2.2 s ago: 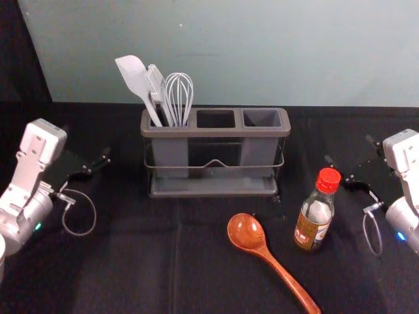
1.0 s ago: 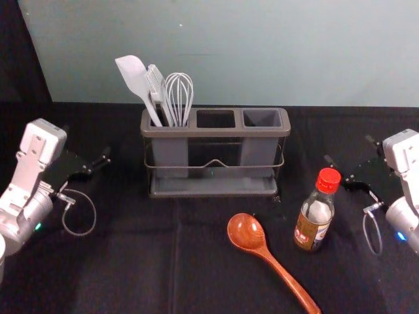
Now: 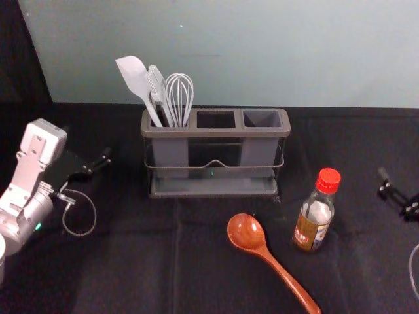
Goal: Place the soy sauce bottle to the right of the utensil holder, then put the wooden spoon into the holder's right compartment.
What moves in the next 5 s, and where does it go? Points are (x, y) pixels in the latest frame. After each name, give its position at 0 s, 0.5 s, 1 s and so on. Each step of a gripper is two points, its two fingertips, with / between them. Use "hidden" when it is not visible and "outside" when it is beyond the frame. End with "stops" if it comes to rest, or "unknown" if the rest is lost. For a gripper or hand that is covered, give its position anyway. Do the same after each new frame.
soy sauce bottle with red cap: (316, 211) (316, 211) (316, 211) (316, 211) (316, 211) (317, 211) (318, 211) (330, 190) (327, 175) (321, 162) (313, 152)
robot's right gripper: (380, 173)/outside (347, 168)/(396, 149) (309, 191)/(352, 170) (303, 187)/(345, 167) (300, 184)/(340, 165) (302, 181)/(334, 165) (310, 177)/(326, 170) (320, 157)/(336, 148) (331, 140)/(345, 131) (314, 131)/(326, 122) (305, 122)/(317, 113)

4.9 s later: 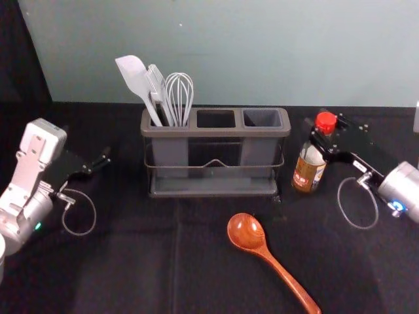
soy sauce bottle with red cap: (314, 154) (309, 147) (305, 146) (304, 147) stops
robot's right gripper: (306, 123)/(319, 115) (302, 116)/(315, 108) (299, 115)/(311, 108) (296, 114)/(313, 105) (300, 102)/(334, 84) (292, 140)/(330, 117) (254, 203)/(288, 178) (245, 217)/(278, 191) (246, 217)/(278, 191) (240, 232)/(274, 210) (239, 240)/(271, 214)

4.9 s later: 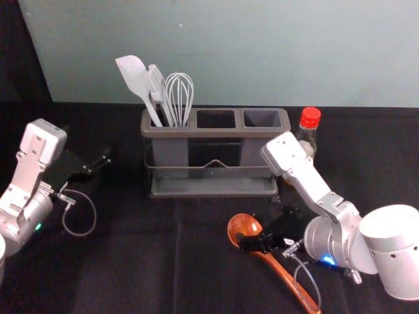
wooden spoon: (270, 259) (270, 259) (270, 259) (270, 259) (270, 259) (270, 259) (272, 257) (283, 246) (301, 212) (315, 175) (321, 155)
robot's right gripper: (240, 240)/(272, 214) (234, 242)/(265, 217) (231, 242)/(262, 217) (228, 244)/(259, 218) (226, 245)/(257, 219) (226, 246)/(256, 220) (227, 244)/(254, 222) (238, 230)/(264, 206) (253, 191)/(284, 167) (286, 138)/(328, 114) (290, 136)/(333, 112)

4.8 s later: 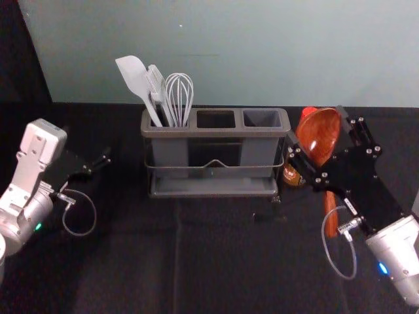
wooden spoon: (322, 166) (320, 138) (318, 110) (305, 76) (278, 45) (259, 43) (253, 66) (254, 91) (258, 107) (257, 119) (254, 120)
robot's right gripper: (290, 136)/(333, 113) (290, 135)/(333, 112) (296, 102)/(342, 74) (269, 49)/(311, 18) (243, 16)/outside (224, 17)/outside (220, 43)/(255, 18) (225, 70)/(259, 47) (228, 65)/(270, 40) (254, 53)/(304, 30) (324, 105)/(378, 90)

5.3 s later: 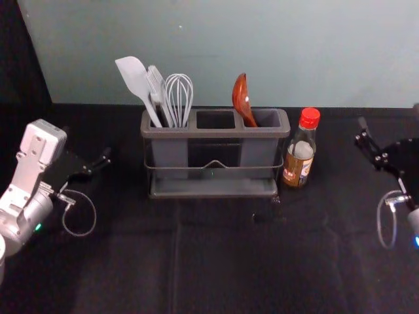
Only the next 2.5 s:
robot's right gripper: (361, 123)/(414, 108) (348, 150)/(390, 131) (332, 138)/(370, 118) (323, 128)/(361, 108) stops

